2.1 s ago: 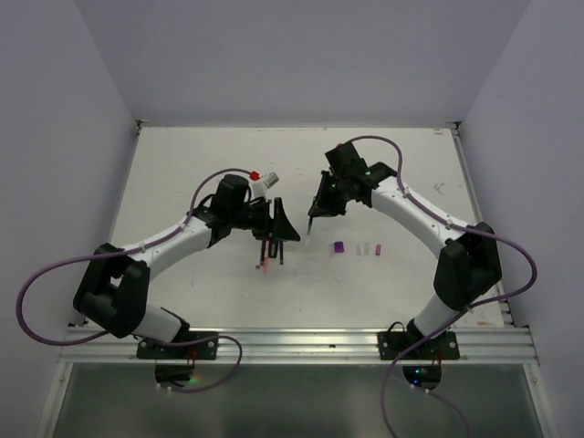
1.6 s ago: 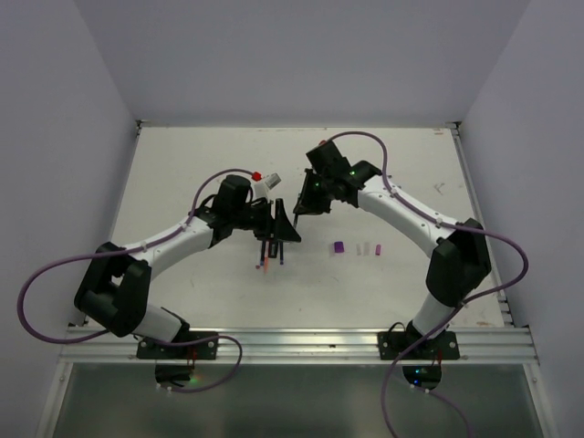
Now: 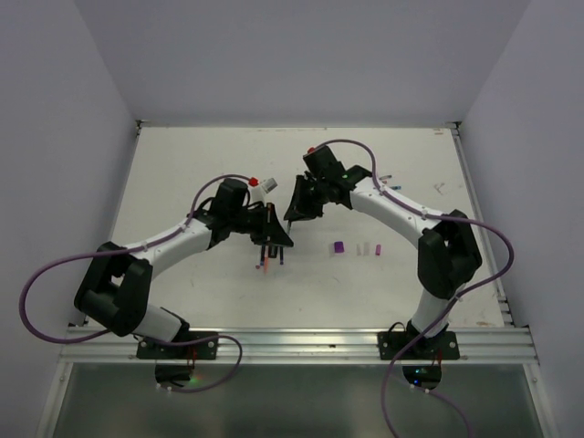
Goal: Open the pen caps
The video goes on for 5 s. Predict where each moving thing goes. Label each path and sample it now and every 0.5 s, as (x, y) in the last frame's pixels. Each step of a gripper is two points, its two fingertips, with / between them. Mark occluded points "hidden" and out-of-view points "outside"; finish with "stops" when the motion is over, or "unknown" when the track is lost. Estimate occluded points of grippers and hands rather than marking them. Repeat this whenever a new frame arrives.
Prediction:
dark green pen: (290, 214) (281, 213) (280, 200) (295, 186) (296, 223) (291, 236) (284, 245) stops
clear pen cap: (288, 240) (280, 239) (274, 233) (260, 239) (258, 231) (261, 230) (270, 232) (291, 240) (310, 244) (322, 248) (326, 252)
robot's left gripper: (292, 243)/(293, 243) (285, 239)/(285, 239) (282, 232)/(282, 232) (259, 239)/(259, 239) (256, 230)/(257, 230) (259, 230)/(259, 230) (264, 231)/(264, 231) (284, 239)/(284, 239) (308, 244)/(308, 244) (319, 243)/(320, 243) (322, 249)/(329, 248)
robot's right gripper: (285, 219)/(288, 220) (274, 213)/(275, 213) (273, 202)/(275, 202) (288, 180)/(289, 181) (291, 229)/(293, 230) (290, 240)/(291, 241) (287, 241)/(295, 242) (306, 217)/(314, 219) (346, 212)/(354, 216) (355, 215)/(363, 219) (356, 215)/(365, 219)

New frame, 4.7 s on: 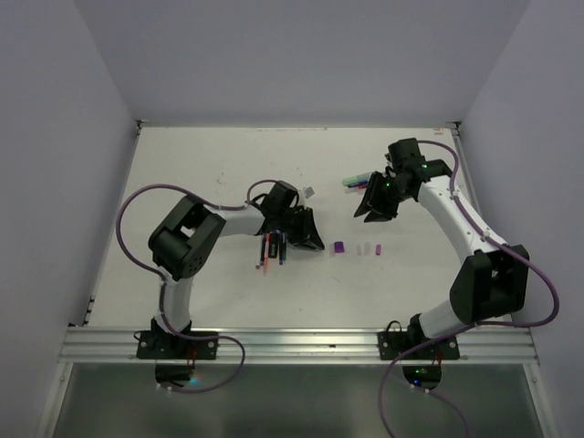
light blue pen: (382, 189) (382, 189) (382, 189) (382, 189) (382, 189) (382, 189) (386, 199) (388, 211) (354, 204) (328, 199) (318, 198)
clear pen cap: (364, 192) (364, 192) (364, 192) (364, 192) (364, 192) (364, 192) (368, 205) (373, 223) (344, 223) (322, 223) (313, 221)
robot's left gripper: (321, 248)/(324, 247) (321, 250)/(329, 247) (309, 234)/(319, 235) (290, 221)/(301, 223) (276, 219)/(287, 220) (274, 216)/(284, 216) (272, 214)/(283, 215) (278, 217)/(287, 218) (297, 218)/(305, 218) (299, 221)/(307, 221) (305, 225)/(312, 224)
robot's right gripper: (356, 215)/(365, 219) (357, 216)/(365, 220) (359, 204)/(367, 209) (374, 176)/(381, 182) (386, 178)/(392, 183) (386, 185)/(393, 190) (389, 191)/(390, 192) (394, 210)/(394, 211) (351, 191)/(351, 191) (329, 196)/(329, 197) (318, 194)/(319, 194)

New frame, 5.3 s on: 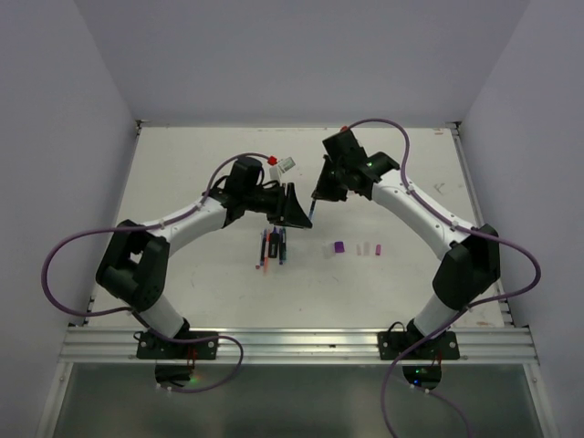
light blue pen: (315, 199) (314, 198) (312, 198) (301, 199) (312, 175) (303, 199) (294, 220) (293, 232) (289, 243) (292, 244) (295, 244)
clear pen cap: (309, 222) (308, 222) (308, 222) (298, 223) (285, 230) (265, 225) (262, 225) (260, 226) (262, 226) (276, 228) (310, 241)
robot's left gripper: (306, 225)/(312, 225) (310, 223)/(310, 223) (309, 223)/(309, 223) (302, 228)/(302, 228) (294, 221)/(294, 221) (266, 224)/(266, 224) (262, 220)/(262, 220) (260, 222)/(260, 222) (260, 223)/(260, 223) (274, 223)/(274, 223) (311, 240)/(311, 240)
robot's right gripper: (315, 195)/(316, 195) (314, 195)/(314, 195) (303, 202)/(310, 205) (297, 209)/(298, 209) (304, 177)/(305, 178) (298, 197)/(300, 197) (290, 228)/(291, 228) (289, 238)/(292, 238) (283, 245)/(290, 245) (305, 224)/(313, 225) (328, 203)/(336, 206)

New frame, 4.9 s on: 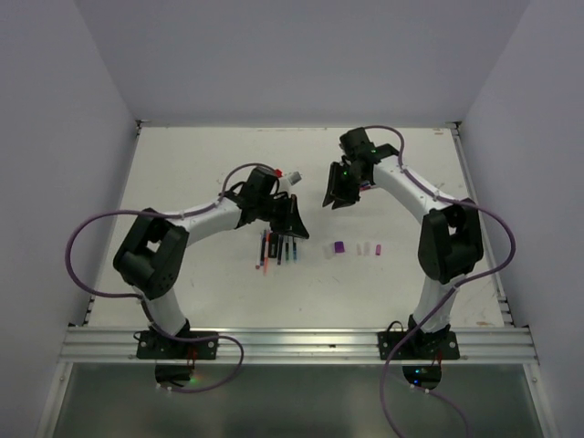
clear pen cap: (308, 238) (318, 249) (320, 255) (328, 254) stops
robot's left gripper: (307, 235)/(307, 235) (319, 245)/(319, 245) (320, 254)/(320, 254) (329, 252)/(330, 252) (330, 249)/(338, 248) (327, 245)/(339, 244) (320, 241)/(334, 240) (318, 241)/(333, 240) (322, 246)/(336, 245) stops
robot's right gripper: (325, 204)/(333, 206) (350, 199)/(358, 202) (356, 203)/(363, 206) (355, 203)/(362, 206) (351, 199)/(359, 203) (348, 193)/(355, 197) (355, 190)/(362, 195) (362, 181)/(368, 186) (368, 184)/(374, 188) stops

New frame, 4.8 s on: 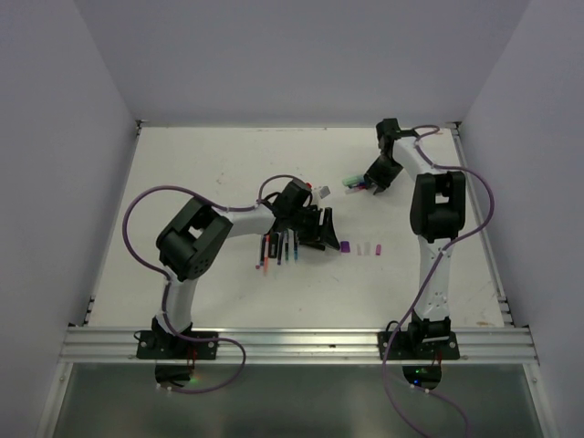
red pen: (370, 186) (370, 186) (370, 186) (370, 186) (370, 186) (370, 186) (371, 187) (374, 191) (377, 196) (373, 193) (354, 199)
clear pen cap: (351, 192) (351, 192) (351, 192) (351, 192) (351, 192) (351, 192) (352, 192) (357, 202) (362, 211) (361, 213) (345, 222)
robot's left gripper: (326, 248)/(339, 248) (325, 248)/(338, 248) (323, 247)/(337, 249) (320, 249)/(333, 251) (314, 249)/(329, 251) (314, 246)/(329, 248) (313, 248)/(327, 250) (310, 249)/(325, 251) (310, 246)/(325, 248) (313, 241)/(326, 242) (321, 231)/(332, 232)
robot's right gripper: (369, 188)/(375, 193) (368, 189)/(375, 193) (368, 187)/(375, 191) (368, 181)/(374, 186) (369, 187)/(375, 192) (370, 189)/(376, 193) (370, 181)/(376, 186) (369, 186)/(375, 190) (374, 193)/(375, 193) (379, 204)/(379, 205) (348, 201)/(348, 201)

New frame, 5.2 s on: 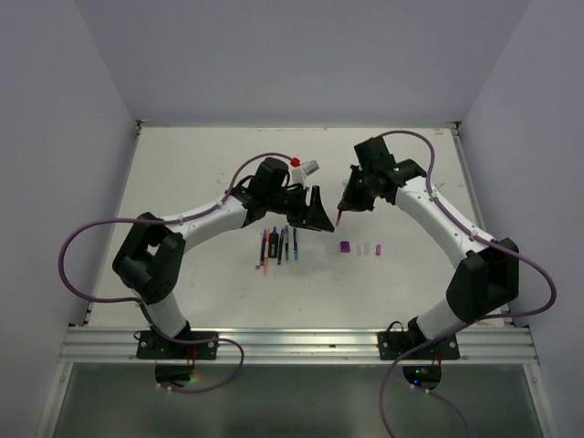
red pen: (344, 204) (339, 207) (338, 207) (331, 207) (320, 195) (315, 177) (317, 182) (312, 224) (310, 235) (304, 242) (301, 245)
clear pen cap: (337, 228) (331, 231) (330, 230) (326, 231) (314, 219) (301, 215) (284, 214) (266, 206) (265, 208) (272, 213) (297, 232)
robot's left gripper: (322, 228)/(333, 229) (330, 232)/(334, 232) (330, 232)/(330, 232) (327, 232)/(327, 232) (313, 221)/(313, 221) (304, 229)/(304, 229) (276, 209)/(276, 209) (267, 205)/(267, 205) (265, 206)/(265, 206) (269, 211)/(269, 211) (298, 230)/(298, 230)
robot's right gripper: (341, 207)/(341, 207) (336, 209)/(337, 209) (333, 208)/(338, 210) (328, 214)/(329, 214) (313, 198)/(314, 199) (318, 172)/(320, 173) (309, 198)/(310, 198) (308, 233)/(309, 233) (308, 244)/(309, 244) (300, 246)/(306, 247) (346, 206)/(353, 209)

